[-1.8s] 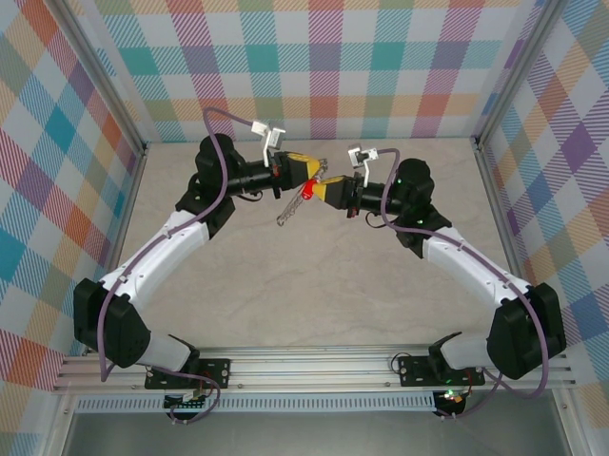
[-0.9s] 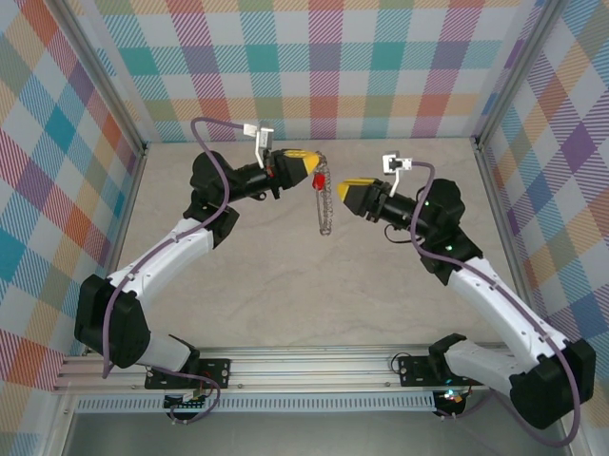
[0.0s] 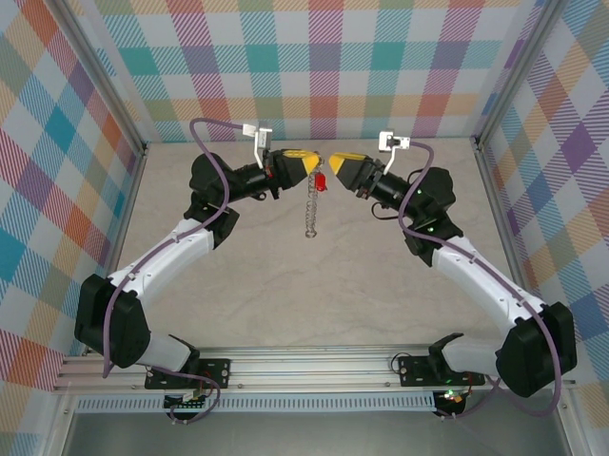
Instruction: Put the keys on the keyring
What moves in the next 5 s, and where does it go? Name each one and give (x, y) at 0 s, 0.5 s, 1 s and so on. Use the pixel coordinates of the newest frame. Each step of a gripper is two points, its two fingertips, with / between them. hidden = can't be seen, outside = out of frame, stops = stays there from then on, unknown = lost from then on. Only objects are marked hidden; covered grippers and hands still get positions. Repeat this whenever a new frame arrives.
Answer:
large metal keyring with small rings: (313, 194) (315, 193) (316, 194) (315, 196) (316, 194) (317, 195) (322, 203) (325, 206) stops
red-capped key: (321, 183) (321, 184) (321, 184) (320, 184) (321, 185) (322, 185) (333, 191) (338, 193) stops
robot's left gripper: (317, 158)/(317, 158) (318, 158)/(318, 158) (318, 158)/(318, 158) (319, 159)/(319, 159) (319, 159)/(319, 159) (320, 160)/(320, 160) (312, 157)/(318, 167) (315, 164)/(318, 172) (321, 177)/(321, 184) (322, 172)/(323, 179) (329, 173)/(329, 180)
robot's right gripper: (331, 159)/(333, 157) (325, 159)/(327, 157) (323, 162)/(324, 160) (322, 161)/(323, 160) (322, 161)/(323, 160) (324, 163)/(324, 162) (327, 171)/(328, 171) (338, 177)/(338, 177) (335, 176)/(335, 176) stops

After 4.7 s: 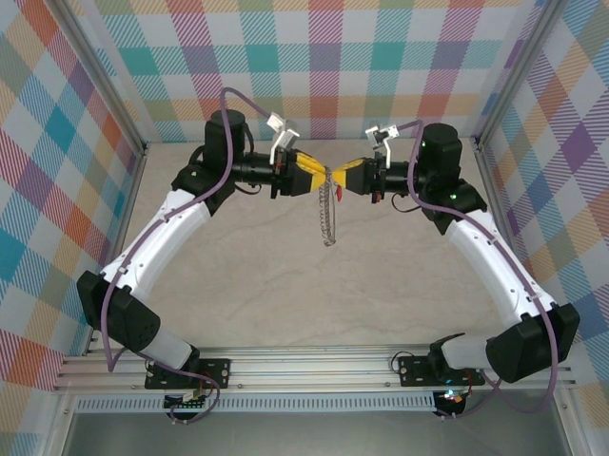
large metal keyring with small rings: (327, 206) (326, 207) (324, 209) (326, 211) (328, 213) (331, 209) (333, 204) (326, 204) (317, 199) (322, 207) (308, 199)
red-capped key: (339, 194) (339, 195) (339, 196) (338, 198) (337, 199) (336, 194) (337, 190) (334, 191) (332, 186) (334, 187) (322, 187)
robot's left gripper: (324, 172)/(325, 179) (331, 174)/(331, 180) (331, 175)/(332, 180) (330, 179)/(330, 179) (329, 184)/(329, 184) (331, 180)/(331, 180) (329, 171)/(329, 171) stops
robot's right gripper: (334, 175)/(334, 175) (333, 176)/(333, 176) (333, 177)/(333, 177) (333, 179)/(333, 179) (332, 181)/(333, 180) (336, 176)/(339, 170) (347, 188)/(352, 181) (331, 188)/(336, 181) (327, 184)/(330, 180) (328, 191)/(328, 190) (317, 191)/(317, 191)

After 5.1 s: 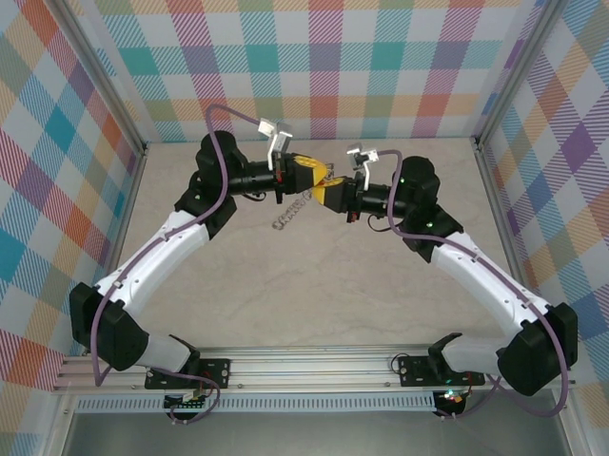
large metal keyring with small rings: (304, 197) (320, 200) (316, 203) (320, 206) (319, 196) (320, 198) (317, 199) (327, 192) (330, 197) stops
red-capped key: (319, 187) (323, 192) (324, 191) (321, 192) (320, 191) (321, 192) (320, 191) (330, 193) (331, 195) stops
robot's left gripper: (327, 171)/(327, 171) (320, 170)/(321, 170) (317, 168)/(317, 168) (316, 166)/(316, 166) (316, 166)/(316, 166) (317, 166)/(317, 166) (318, 166)/(318, 166) (307, 154)/(312, 164) (322, 173)/(323, 181) (323, 173)/(325, 181) (324, 164)/(327, 172)
robot's right gripper: (313, 191)/(313, 190) (318, 198)/(323, 192) (346, 195)/(354, 189) (328, 175)/(335, 171) (321, 167)/(325, 165) (320, 169)/(322, 167) (322, 169)/(322, 168) (333, 163)/(333, 163) (331, 172)/(331, 172) stops

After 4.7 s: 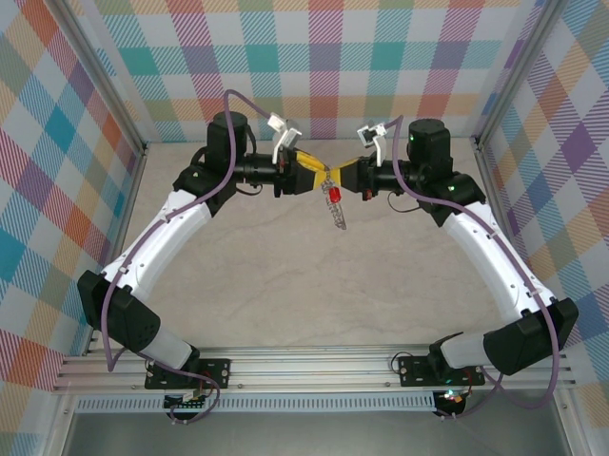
large metal keyring with small rings: (333, 198) (330, 203) (332, 209) (335, 211) (336, 209) (339, 208) (340, 207) (340, 205) (340, 204) (344, 214) (344, 212)
red-capped key: (334, 196) (333, 198) (333, 203) (337, 205) (338, 203) (338, 202) (339, 201) (340, 200) (341, 199) (347, 203) (348, 203)
robot's left gripper: (323, 169)/(326, 176) (324, 165)/(327, 171) (314, 162)/(318, 169) (326, 169)/(329, 173) (333, 179)/(336, 182) (335, 182)/(338, 185) (337, 183)/(339, 185) (338, 182)/(340, 184) (340, 181)/(340, 181) (344, 185)/(344, 185) (344, 184)/(344, 184)
robot's right gripper: (331, 174)/(331, 174) (330, 175)/(330, 175) (337, 185)/(338, 185) (341, 185)/(341, 185) (342, 181)/(342, 181) (341, 180)/(341, 180) (341, 179)/(341, 179) (342, 179)/(342, 179) (342, 177)/(344, 177) (342, 178)/(348, 179) (349, 187)/(350, 187)

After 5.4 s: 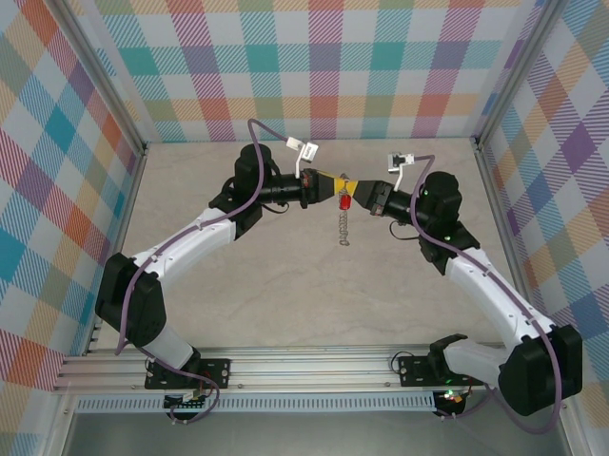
robot's left gripper: (344, 184)/(344, 184) (338, 178)/(343, 183) (336, 178)/(340, 183) (338, 179)/(341, 184) (342, 182)/(345, 186) (346, 184)/(346, 184) (346, 185)/(346, 185) (346, 179)/(346, 179) (345, 171)/(345, 171) stops
robot's right gripper: (347, 185)/(348, 185) (348, 186)/(348, 186) (347, 188)/(347, 188) (346, 187)/(346, 187) (346, 187)/(346, 187) (346, 187)/(347, 187) (354, 187)/(358, 186) (361, 200)/(367, 196) (348, 205)/(354, 198) (341, 199)/(345, 193) (335, 198)/(336, 198)

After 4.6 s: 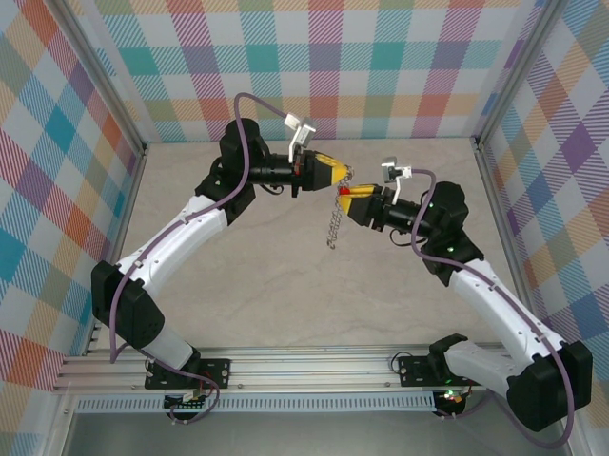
red-capped key: (344, 194) (343, 192) (347, 192) (345, 190) (346, 185) (345, 181) (344, 186) (344, 186) (344, 184) (344, 189) (343, 189)

